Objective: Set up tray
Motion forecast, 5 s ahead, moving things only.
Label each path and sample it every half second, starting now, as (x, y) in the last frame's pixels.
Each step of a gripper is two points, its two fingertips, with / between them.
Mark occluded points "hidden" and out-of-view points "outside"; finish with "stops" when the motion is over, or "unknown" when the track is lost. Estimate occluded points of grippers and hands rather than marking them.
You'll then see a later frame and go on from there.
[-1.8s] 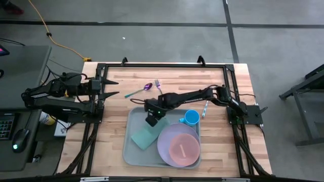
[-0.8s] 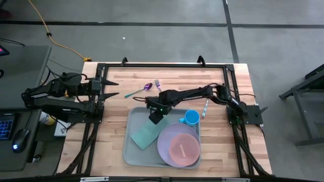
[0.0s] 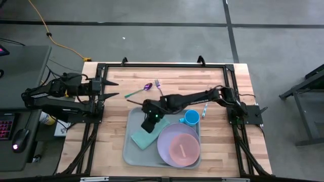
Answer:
robot's right gripper: (146, 124)/(146, 124) (155, 122)/(155, 122) (158, 117)/(158, 117) (158, 121)/(158, 121) (152, 124)/(152, 124) (147, 124)/(147, 124) (140, 134)/(140, 134) (160, 114)/(160, 114) (172, 89)/(172, 89) (196, 92)/(196, 92) (204, 108)/(204, 108)

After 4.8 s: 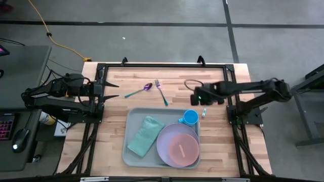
metal table knife: (207, 103) (207, 103) (207, 103) (207, 103) (207, 103) (207, 103) (206, 102) (205, 101) (204, 97) (196, 92) (177, 116)
robot's right gripper: (201, 102)/(201, 102) (203, 112)/(204, 112) (202, 110)/(207, 111) (203, 105)/(208, 106) (202, 108)/(208, 109) (202, 111)/(207, 112) (204, 112)/(206, 112) (203, 112)/(203, 112) (202, 107)/(202, 107) (197, 103)/(197, 103) (180, 131)/(180, 131)

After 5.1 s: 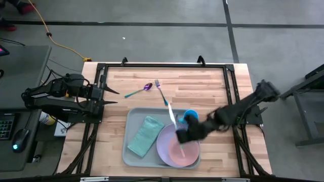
metal table knife: (173, 122) (155, 125) (137, 129) (142, 134) (147, 132) (151, 134) (151, 135) (149, 134) stops
robot's left gripper: (120, 94)/(118, 103) (120, 95)/(118, 104) (120, 92)/(118, 101) (120, 93)/(118, 102) (120, 93)/(118, 102) (120, 92)/(118, 101) (120, 92)/(118, 101) (120, 92)/(118, 101) (120, 92)/(118, 101) (120, 95)/(117, 104) (119, 101)/(116, 109)
robot's right gripper: (179, 141)/(179, 141) (158, 173)/(158, 173) (134, 156)/(134, 156) (135, 142)/(135, 142) (144, 142)/(144, 142) (148, 145)/(148, 145) (145, 146)/(145, 146) (147, 145)/(147, 145) (144, 146)/(146, 146) (141, 140)/(142, 140) (140, 121)/(140, 121)

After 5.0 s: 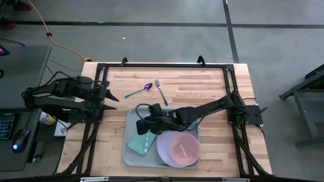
robot's left gripper: (119, 101)/(116, 109) (120, 114)/(118, 120) (129, 119)/(125, 126) (143, 123)/(139, 128) (141, 124)/(141, 124) (142, 123)/(141, 123) (145, 119)/(145, 119) (146, 116)/(146, 116) (147, 119)/(147, 119) (147, 116)/(147, 116) (149, 112)/(149, 113)
robot's right gripper: (140, 121)/(140, 121) (160, 99)/(160, 99) (185, 81)/(185, 81) (193, 77)/(193, 77) (199, 74)/(199, 74) (198, 75)/(198, 75) (198, 76)/(198, 76) (198, 76)/(198, 76) (198, 76)/(198, 76) (199, 77)/(199, 77) (201, 77)/(201, 77)

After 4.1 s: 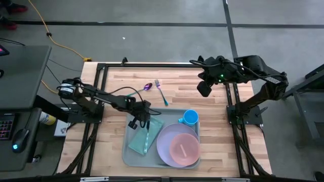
green folded napkin: (146, 134) (147, 132) (147, 129) stops
robot's left gripper: (147, 119)/(147, 119) (147, 114)/(147, 114) (150, 114)/(150, 115) (146, 130)/(146, 131) (149, 130)/(149, 130) (151, 128)/(151, 129) (147, 130)/(152, 133) (145, 128)/(150, 132) (146, 130)/(152, 134) (146, 132)/(151, 136) (148, 135)/(149, 136)

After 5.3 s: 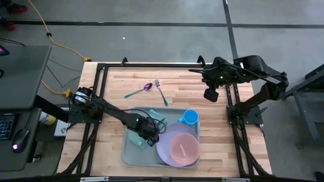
robot's left gripper: (149, 135)/(149, 135) (147, 133)/(148, 134) (146, 134)/(147, 134) (149, 137)/(149, 137) (149, 136)/(150, 137) (147, 135)/(151, 139) (144, 133)/(147, 136) (145, 130)/(145, 130) (144, 121)/(144, 122) (145, 117)/(145, 117) (147, 117)/(147, 117)
robot's right gripper: (202, 81)/(202, 81) (202, 81)/(202, 81) (202, 82)/(202, 82) (203, 81)/(203, 81) (203, 81)/(203, 81) (203, 81)/(203, 81) (203, 81)/(203, 81) (202, 85)/(202, 85) (188, 99)/(188, 99) (195, 112)/(195, 112) (180, 146)/(180, 146)

